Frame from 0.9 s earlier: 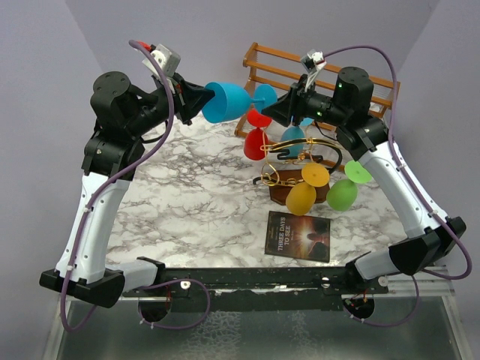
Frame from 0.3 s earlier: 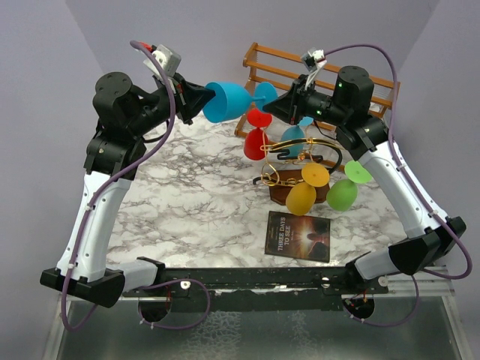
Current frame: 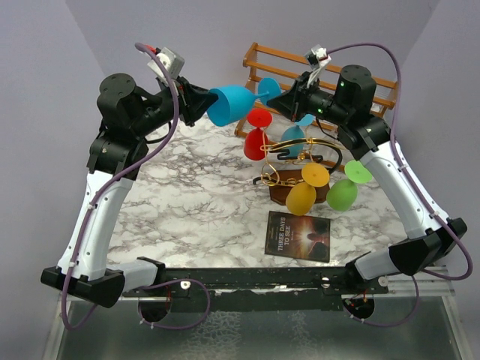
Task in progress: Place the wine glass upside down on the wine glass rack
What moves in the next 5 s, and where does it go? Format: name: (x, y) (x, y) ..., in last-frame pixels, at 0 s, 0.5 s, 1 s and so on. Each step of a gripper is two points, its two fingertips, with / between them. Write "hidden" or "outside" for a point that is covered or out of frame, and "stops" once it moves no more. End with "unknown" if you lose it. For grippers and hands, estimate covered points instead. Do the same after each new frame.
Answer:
blue plastic wine glass: (239, 102) (245, 110) (239, 138) (240, 146) (239, 183) (252, 182) (256, 184) (262, 187) (268, 190) (269, 200) (268, 204)
robot's left gripper: (214, 92)/(217, 94) (188, 88)/(213, 104) (160, 85)/(194, 99) (143, 82)/(180, 97) (147, 85)/(183, 99) (151, 86)/(185, 101) (153, 86)/(186, 101) (155, 88)/(188, 104) (157, 89)/(189, 105) stops
robot's right gripper: (268, 101)/(269, 101) (276, 101)/(277, 99) (274, 118)/(275, 116) (268, 122)/(268, 120) (258, 153)/(258, 151) (268, 151)/(268, 150) (274, 155)/(274, 153) (279, 158)/(279, 156) (283, 162)/(283, 160) (281, 170)/(281, 168) (277, 173)/(277, 171)

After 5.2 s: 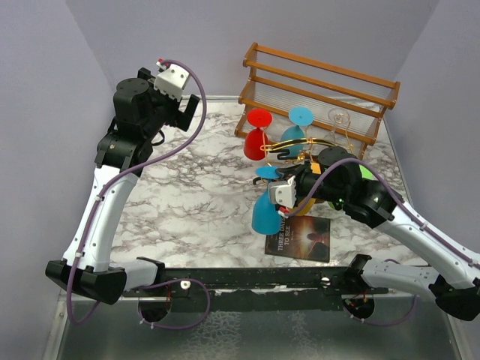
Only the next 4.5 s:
blue plastic wine glass: (267, 205) (266, 202) (265, 200) (262, 189) stops
robot's left gripper: (160, 89)/(191, 106) (161, 89)/(191, 106) (160, 89)/(191, 106) (161, 90)/(191, 108) (161, 95)/(191, 113) (153, 109)/(185, 121) (128, 113)/(165, 119) (125, 121)/(162, 127) (126, 123)/(162, 128) (127, 124)/(163, 130)
robot's right gripper: (275, 173)/(275, 171) (271, 177)/(270, 172) (265, 183)/(264, 174) (260, 189)/(258, 177) (261, 193)/(257, 167) (314, 119)/(343, 97) (357, 110)/(397, 100) (372, 123)/(415, 116) stops

